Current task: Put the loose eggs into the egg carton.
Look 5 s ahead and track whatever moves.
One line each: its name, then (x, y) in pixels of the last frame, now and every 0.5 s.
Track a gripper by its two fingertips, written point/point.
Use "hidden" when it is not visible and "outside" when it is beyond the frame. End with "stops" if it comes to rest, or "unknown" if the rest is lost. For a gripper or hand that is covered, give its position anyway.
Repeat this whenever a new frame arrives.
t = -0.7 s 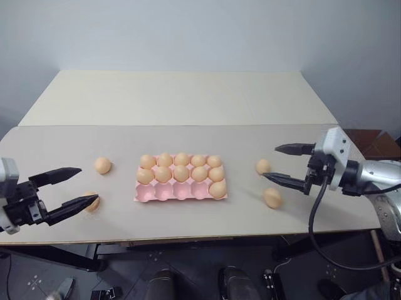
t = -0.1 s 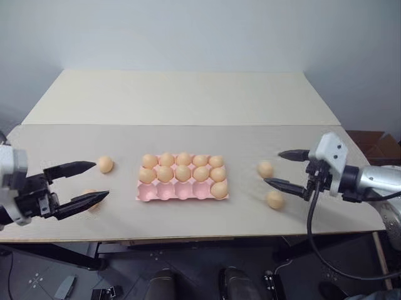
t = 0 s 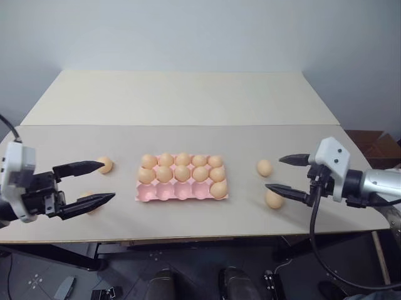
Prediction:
light brown egg: (274, 199) (252, 191) (230, 184) (203, 183) (200, 186) (198, 188) stops
light brown egg: (264, 168) (264, 168) (263, 167) (261, 167) (261, 167) (260, 166) (260, 166) (260, 166) (247, 163) (213, 164) (180, 187)
left gripper: (105, 164)/(116, 194) (107, 167)/(117, 196) (110, 170)/(119, 199) (111, 171)/(120, 201) (108, 172)/(118, 200) (106, 172)/(117, 200) (105, 172)/(117, 199) (105, 172)/(117, 199) (103, 173)/(115, 200) (100, 173)/(113, 201) (100, 172)/(112, 200)
right gripper: (278, 160)/(264, 185) (255, 164)/(243, 185) (233, 168)/(222, 185) (206, 176)/(196, 190) (242, 177)/(229, 194) (278, 178)/(263, 199) (289, 173)/(271, 192) (271, 162)/(254, 179) (251, 158)/(237, 171) (219, 161)/(208, 172) (193, 170)/(182, 188)

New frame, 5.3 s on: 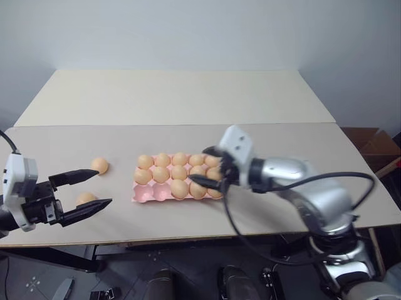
light brown egg: (86, 202) (86, 203) (88, 202) (91, 198) (106, 182) (159, 183) (162, 189) stops
light brown egg: (99, 166) (99, 167) (101, 166) (102, 166) (104, 165) (103, 166) hidden (107, 164) (106, 164) (103, 165) (118, 173)
left gripper: (100, 172)/(112, 199) (77, 185)/(96, 203) (64, 197)/(89, 203) (91, 193)/(109, 195) (105, 175)/(121, 185) (156, 173)/(169, 187) (142, 163)/(157, 183) (58, 184)/(83, 200) (63, 164)/(90, 176) (95, 161)/(113, 166) (118, 165)/(130, 176)
right gripper: (202, 151)/(188, 176) (261, 158)/(249, 183) (272, 164)/(262, 191) (269, 160)/(259, 188) (271, 157)/(259, 185) (270, 156)/(256, 184) (269, 155)/(256, 182) (266, 152)/(254, 180) (266, 151)/(255, 179) stops

